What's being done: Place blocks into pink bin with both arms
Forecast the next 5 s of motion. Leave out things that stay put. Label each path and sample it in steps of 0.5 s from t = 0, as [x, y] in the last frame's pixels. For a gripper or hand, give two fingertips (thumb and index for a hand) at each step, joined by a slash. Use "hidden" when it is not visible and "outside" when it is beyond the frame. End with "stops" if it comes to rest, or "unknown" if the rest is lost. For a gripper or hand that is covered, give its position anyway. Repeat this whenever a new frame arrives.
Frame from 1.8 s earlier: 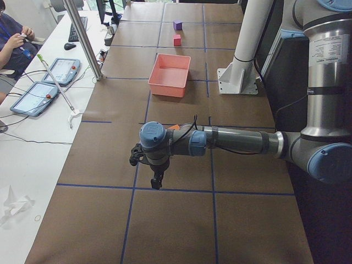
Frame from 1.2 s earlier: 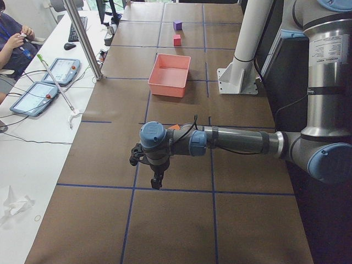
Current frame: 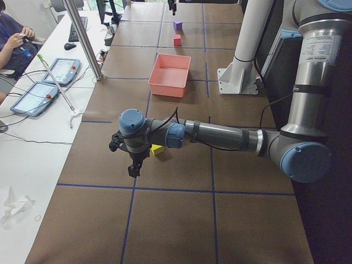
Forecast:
purple block: [178, 25] [178, 25] [178, 25] [177, 25] [176, 28] [175, 35] [173, 43] [173, 53] [173, 63] [173, 73] [173, 73]
robot's left gripper: [138, 175]/[147, 158] [138, 175]/[147, 158] [138, 174]/[147, 157] [138, 174]/[147, 157] [138, 173]/[147, 156] [138, 173]/[147, 156] [138, 173]/[147, 156] [138, 173]/[147, 156] [136, 171]/[146, 154] [141, 163]/[147, 147] [151, 155]/[150, 140]
robot's right gripper: [175, 16]/[171, 12] [177, 21]/[174, 17] [179, 24]/[176, 20] [181, 27]/[177, 23] [178, 26]/[175, 23] [173, 24]/[171, 21] [172, 40]/[173, 36] [175, 58]/[177, 53] [176, 61]/[179, 54] [169, 54]/[171, 47] [161, 39]/[161, 32]

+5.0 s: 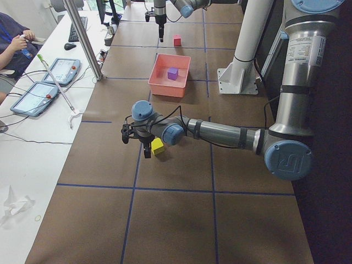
yellow block: [157, 147] [157, 147] [157, 147] [158, 148] [157, 142] [151, 122] [146, 102] [154, 95] [161, 87] [164, 85] [165, 86]
human hand on the left: [24, 35]/[27, 38] [25, 36]/[27, 39] [26, 37]/[28, 39] [27, 37]/[30, 40] [25, 43]/[29, 47] [14, 60]/[18, 63] [2, 76]/[7, 79] outside outside outside [23, 65]/[24, 70]
human hand on the right: [24, 34]/[26, 37] [24, 35]/[26, 38] [25, 36]/[27, 38] [26, 36]/[29, 39] [35, 38]/[38, 41] [55, 44]/[60, 45] [76, 50]/[82, 48] [61, 47]/[65, 47] [46, 45]/[48, 47] [40, 45]/[43, 47] [40, 45]/[42, 47]
robot's left gripper: [151, 155]/[150, 140] [159, 151]/[155, 138] [162, 153]/[158, 140] [163, 154]/[158, 142] [163, 154]/[159, 143] [158, 140]/[156, 132] [148, 109]/[147, 101] [153, 78]/[153, 71] [166, 74]/[166, 65] stops
robot's right gripper: [161, 39]/[161, 32] [157, 27]/[155, 21] [156, 26]/[154, 20] [156, 26]/[154, 20] [156, 26]/[155, 20] [157, 26]/[155, 20] [162, 23]/[159, 17] [170, 20]/[166, 14] [173, 22]/[170, 16] [173, 33]/[172, 27] [176, 38]/[174, 33]

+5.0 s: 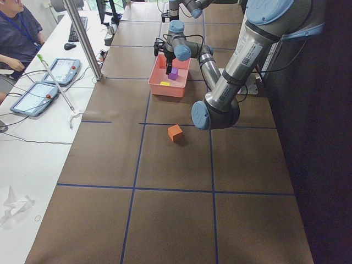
human hand on the left: [23, 65]/[24, 70] [19, 67]/[20, 72] [15, 68]/[17, 73] [9, 67]/[10, 72] [8, 67]/[9, 72] [16, 71]/[17, 75] [23, 74]/[25, 77] stops
human hand on the right: [40, 45]/[42, 47] [40, 45]/[41, 48] [39, 46]/[40, 50] [36, 48]/[37, 52] [32, 51]/[33, 56] [29, 59]/[31, 63] [26, 67]/[28, 70] stops
robot's left gripper: [167, 75]/[167, 64] [167, 75]/[167, 65] [167, 76]/[167, 66] [166, 83]/[168, 73] [161, 98]/[166, 88] [160, 116]/[167, 106] [165, 128]/[170, 117] [170, 132]/[168, 119] [173, 135]/[169, 123] [177, 137]/[173, 126] [180, 140]/[176, 130]
robot's right gripper: [176, 38]/[174, 33] [178, 43]/[177, 37] [179, 43]/[177, 39] [175, 42]/[174, 38] [169, 43]/[170, 39] [174, 54]/[177, 50] [181, 59]/[184, 52] [181, 53]/[183, 45] stops

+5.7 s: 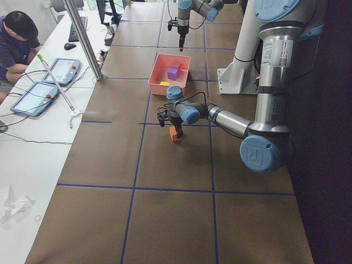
orange block: [175, 134] [171, 105] [167, 77] [165, 71] [165, 77] [166, 80] stops
robot's left gripper: [180, 134]/[177, 127] [172, 112]/[171, 105] [167, 81]/[166, 74] [168, 67]/[168, 60] [168, 70]/[168, 62] [168, 77]/[169, 67] [156, 89]/[161, 79] [136, 120]/[145, 108] [142, 170]/[150, 153] [162, 193]/[167, 173] [168, 199]/[172, 179]
robot's right gripper: [181, 51]/[183, 44] [178, 46]/[178, 39] [175, 35]/[173, 28] [173, 30]/[172, 24] [173, 30]/[172, 23] [174, 27]/[172, 21] [176, 13]/[173, 7] outside outside outside outside

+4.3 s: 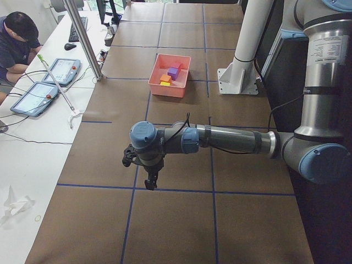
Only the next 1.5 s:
robot's left gripper: [158, 189]/[164, 170] [167, 198]/[171, 177] [169, 200]/[173, 179] [169, 199]/[173, 179]

